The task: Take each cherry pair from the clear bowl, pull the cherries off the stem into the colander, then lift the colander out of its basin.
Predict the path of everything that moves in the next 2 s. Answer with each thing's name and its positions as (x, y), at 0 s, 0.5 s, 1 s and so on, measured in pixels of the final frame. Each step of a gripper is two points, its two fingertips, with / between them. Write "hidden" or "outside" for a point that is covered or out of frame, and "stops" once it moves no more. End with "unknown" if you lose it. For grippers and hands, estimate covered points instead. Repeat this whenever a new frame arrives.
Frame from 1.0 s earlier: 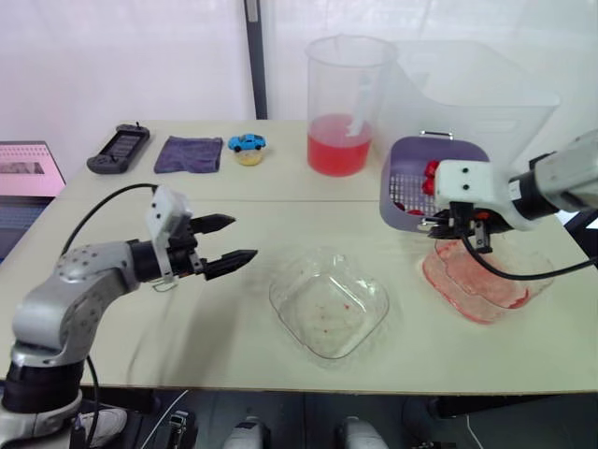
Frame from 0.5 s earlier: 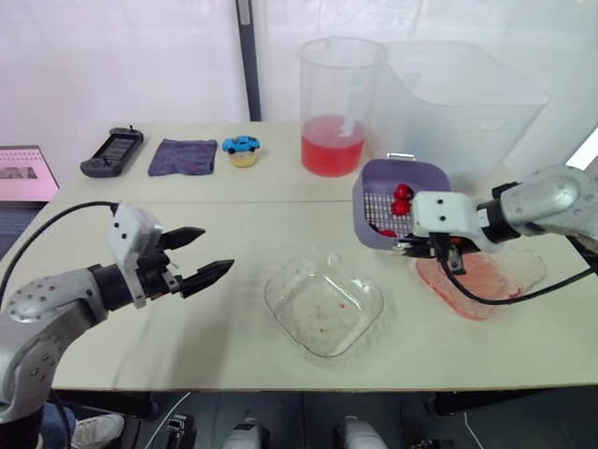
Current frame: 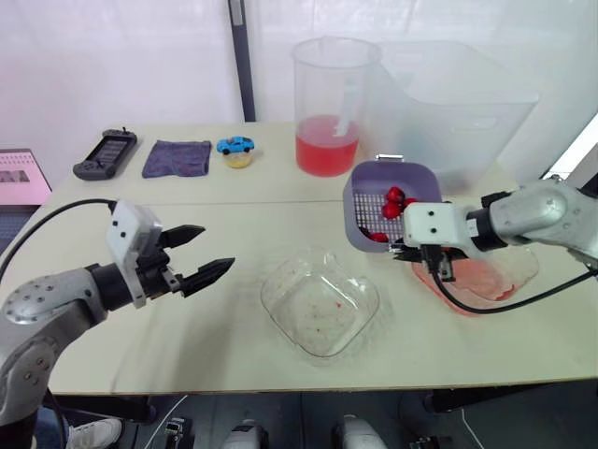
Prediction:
purple colander: (392, 206) (387, 218) (385, 234) (377, 244) (376, 245)
left gripper: (206, 228)/(235, 258) (211, 229)/(239, 261) (214, 230)/(242, 261) (219, 229)/(246, 261) (224, 210)/(249, 239)
right gripper: (392, 247)/(392, 258) (391, 259)/(390, 270) (394, 275)/(394, 284) (392, 275)/(393, 286) (386, 207)/(389, 232)

